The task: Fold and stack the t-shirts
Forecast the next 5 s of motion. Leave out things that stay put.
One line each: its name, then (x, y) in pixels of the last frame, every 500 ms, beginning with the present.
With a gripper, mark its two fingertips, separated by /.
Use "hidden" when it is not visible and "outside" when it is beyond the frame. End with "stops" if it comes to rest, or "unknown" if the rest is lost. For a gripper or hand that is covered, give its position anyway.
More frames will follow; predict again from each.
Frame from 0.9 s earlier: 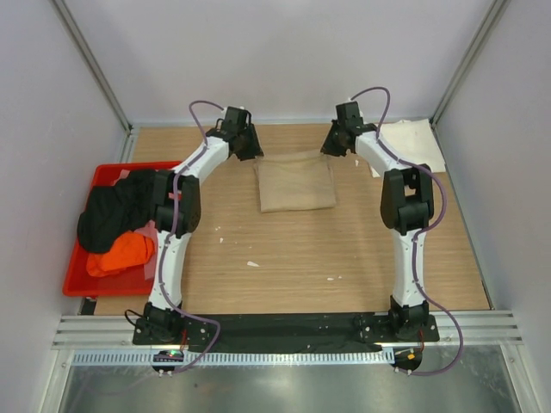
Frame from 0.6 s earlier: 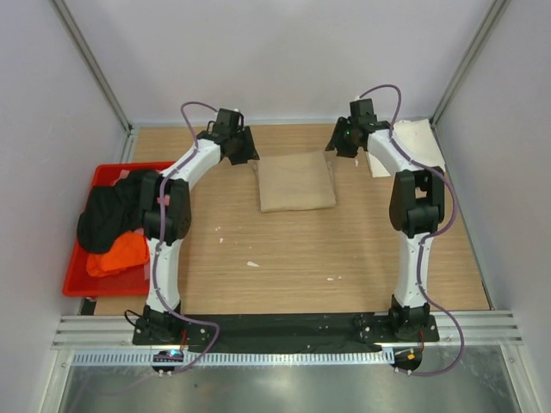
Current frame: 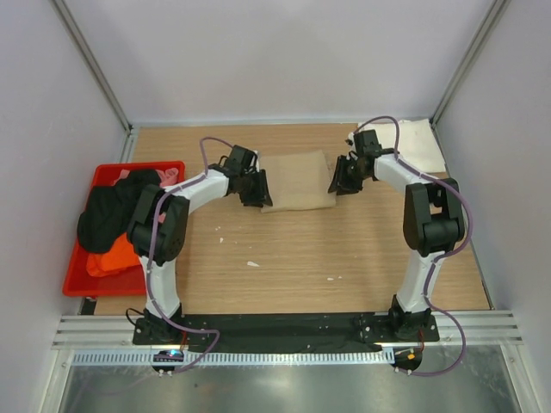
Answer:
folded tan t-shirt: (295, 182) (297, 183) (298, 184) (299, 196) (303, 213) (305, 219) (305, 219) (305, 219) (307, 216) (325, 201) (349, 182)
robot's left gripper: (263, 205)/(271, 204) (257, 207)/(269, 205) (258, 213)/(266, 211) (259, 221)/(259, 221) (254, 244)/(259, 244) (257, 217)/(268, 215) (261, 205)/(269, 203) (262, 204)/(269, 202) (262, 203)/(268, 200) (251, 204)/(259, 201) (254, 205)/(262, 203)
robot's right gripper: (330, 191)/(337, 193) (334, 205)/(334, 205) (334, 207)/(334, 207) (337, 221)/(337, 221) (342, 241)/(346, 243) (338, 209)/(354, 214) (335, 194)/(352, 199) (330, 199)/(345, 202) (331, 202)/(335, 203) (340, 182)/(341, 182) (370, 164)/(371, 164)

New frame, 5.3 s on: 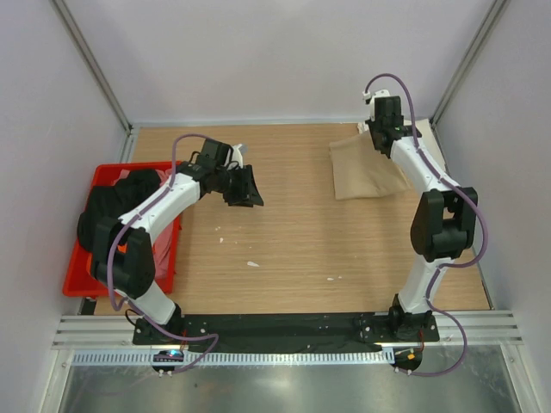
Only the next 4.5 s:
folded tan t-shirt: (368, 167) (386, 154) (390, 149) (395, 144) (401, 141) stops
robot's left gripper: (254, 205)/(263, 203) (255, 205)/(264, 204) (255, 206)/(264, 204) (256, 206)/(264, 204) (256, 206)/(265, 204) (262, 211)/(271, 210) (263, 210)/(273, 209) (263, 213)/(272, 211) (249, 185)/(262, 184) (202, 205)/(228, 205)
robot's right gripper: (387, 141)/(387, 141) (407, 127)/(408, 127) (411, 122)/(412, 122) (415, 117)/(416, 117) (428, 109)/(428, 109) (422, 121)/(435, 120) (401, 127)/(409, 127) (381, 159)/(387, 159) (372, 140)/(388, 143) (374, 192)/(405, 201)

